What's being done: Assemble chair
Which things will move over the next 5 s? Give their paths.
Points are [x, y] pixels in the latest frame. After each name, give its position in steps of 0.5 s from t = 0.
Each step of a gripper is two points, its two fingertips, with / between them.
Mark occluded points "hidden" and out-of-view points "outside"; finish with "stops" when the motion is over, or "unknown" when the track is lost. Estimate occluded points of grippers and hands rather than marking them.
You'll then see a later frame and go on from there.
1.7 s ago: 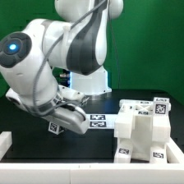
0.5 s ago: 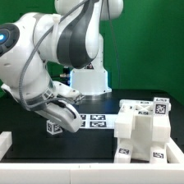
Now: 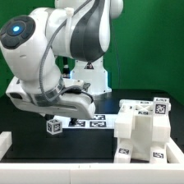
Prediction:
white tagged cube nut: [54, 126] [53, 128] [53, 128] [53, 128] hidden hidden [57, 108] [54, 111] [92, 89] [105, 90] [118, 92]
gripper: [48, 119]/[71, 122] [38, 122]/[63, 118] [40, 126]/[65, 124] [35, 128]/[61, 127] [36, 128]/[61, 128] [43, 128]/[54, 128] [50, 106]/[61, 107] [49, 109]/[61, 109] [85, 86]/[97, 86] [93, 88]/[106, 88] [125, 84]/[138, 84]

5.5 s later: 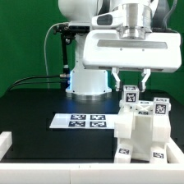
white tagged cube nut: [131, 94] [130, 97] [130, 97] [130, 97] [129, 97] [127, 96] [126, 95] [123, 94] [123, 96] [124, 97] [119, 98]
white chair assembly: [143, 131] [142, 131] [142, 131] [141, 131] [141, 131] [141, 131] [141, 131] [141, 131] [141, 131] [140, 131] [137, 131]
gripper: [123, 91]/[137, 91] [123, 93]/[137, 93] [121, 93]/[135, 94] [124, 93]/[138, 94] [128, 84]/[141, 84] [123, 88]/[136, 89] [118, 89]/[131, 91] [119, 89]/[132, 90] [114, 91]/[127, 93] [118, 92]/[131, 93] [111, 92]/[125, 94]

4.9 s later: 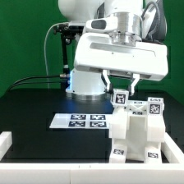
white tagged cube nut: [120, 98] [118, 98] [122, 98] [122, 100] [120, 101] [119, 102] [120, 103] [120, 103] [120, 103] [118, 103] [117, 103]
gripper: [112, 92]/[126, 94] [111, 93]/[125, 95] [116, 93]/[129, 94] [114, 94]/[127, 95] [114, 96]/[127, 98] [109, 96]/[128, 98] [103, 95]/[134, 99] [101, 90]/[133, 91] [104, 96]/[136, 97] [105, 98]/[129, 99] [111, 98]/[124, 99]

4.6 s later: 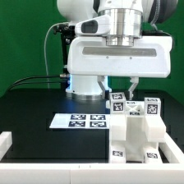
white tagged cube nut: [118, 103] [117, 103] [121, 103] [126, 103] [126, 103] [126, 103] [127, 103] [127, 103] stops
white chair assembly: [135, 132] [137, 132] [142, 132] [148, 132] stops
gripper: [105, 98]/[128, 99] [111, 98]/[124, 99] [120, 99]/[130, 100] [123, 99]/[131, 100] [114, 99]/[141, 101] [110, 100]/[142, 101] [114, 104]/[139, 105] [120, 104]/[133, 105] [124, 105]/[133, 107] [122, 105]/[134, 109] [113, 104]/[143, 106]

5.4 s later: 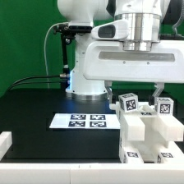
gripper: [116, 103]/[149, 104] [124, 104]/[138, 105] [124, 104]/[134, 106] [124, 104]/[133, 107] [113, 104]/[143, 107] [111, 105]/[143, 106] [121, 105]/[134, 106] [125, 106]/[135, 108] [125, 106]/[134, 109] [114, 103]/[144, 107] [115, 105]/[148, 105]

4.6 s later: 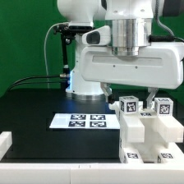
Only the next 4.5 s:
gripper: [114, 103]/[144, 107] [116, 105]/[147, 106] [125, 105]/[138, 107] [128, 105]/[133, 108] [122, 104]/[139, 110] [113, 105]/[144, 108] [120, 107]/[139, 108] [122, 107]/[134, 109] [124, 107]/[128, 109] [122, 105]/[138, 110]

